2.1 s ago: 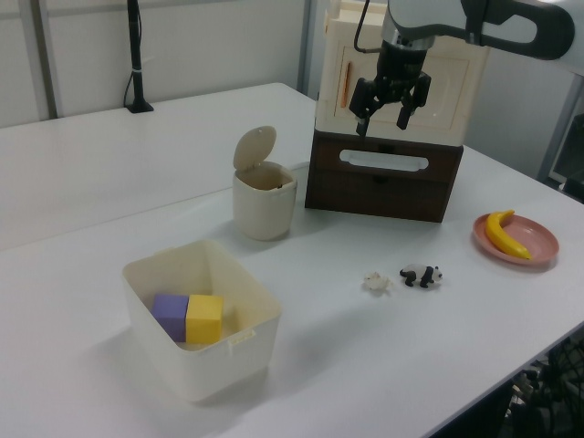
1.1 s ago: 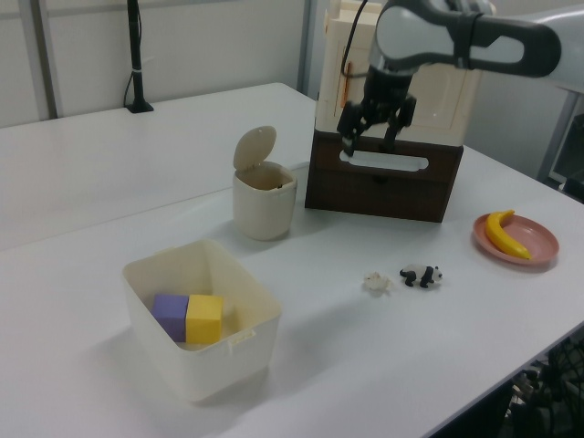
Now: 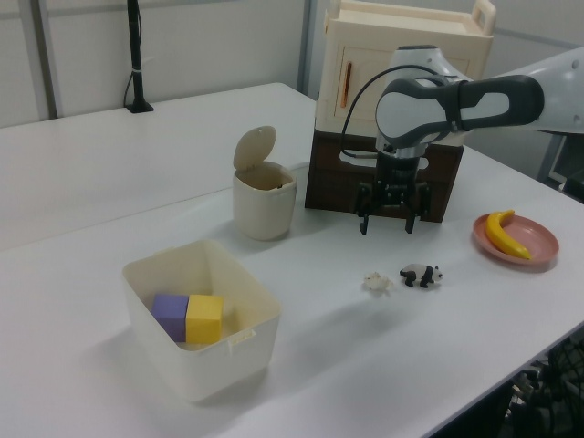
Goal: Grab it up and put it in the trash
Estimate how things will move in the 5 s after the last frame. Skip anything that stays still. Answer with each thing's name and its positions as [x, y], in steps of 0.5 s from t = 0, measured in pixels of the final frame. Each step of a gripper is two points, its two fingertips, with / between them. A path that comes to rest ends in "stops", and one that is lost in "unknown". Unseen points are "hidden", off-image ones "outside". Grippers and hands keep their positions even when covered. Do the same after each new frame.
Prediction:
gripper: [406, 231]/[364, 232] [411, 236]/[371, 236] [410, 254]/[371, 256] [402, 262]/[363, 266] [397, 270]/[360, 276] [390, 277]/[358, 285] [374, 279]/[369, 280] [368, 270]/[366, 270] [371, 267]/[361, 270] [388, 262]/[353, 271] [401, 272]/[361, 276]

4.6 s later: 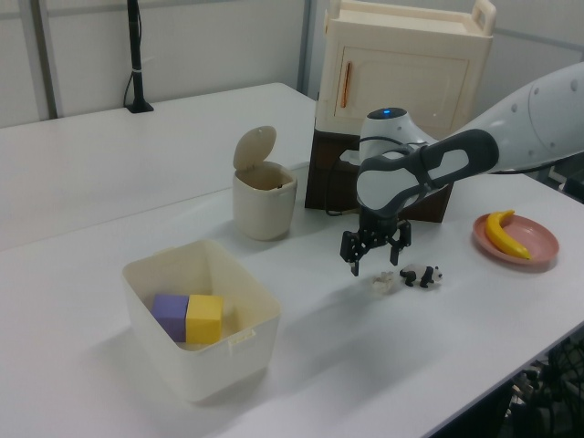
crumpled white paper: [384, 283] [384, 283] [384, 283] [378, 281] [357, 249] [328, 198] [295, 164] [274, 171] hidden hidden hidden
gripper: [393, 264]/[357, 273] [402, 272]/[361, 275] [403, 281]/[362, 283] [381, 284]/[366, 285] [371, 274]/[363, 274] [333, 195]/[326, 195] [296, 161]/[290, 162] [270, 160]/[264, 161] [280, 161]/[252, 170] [292, 150]/[261, 160] [363, 140]/[329, 153]

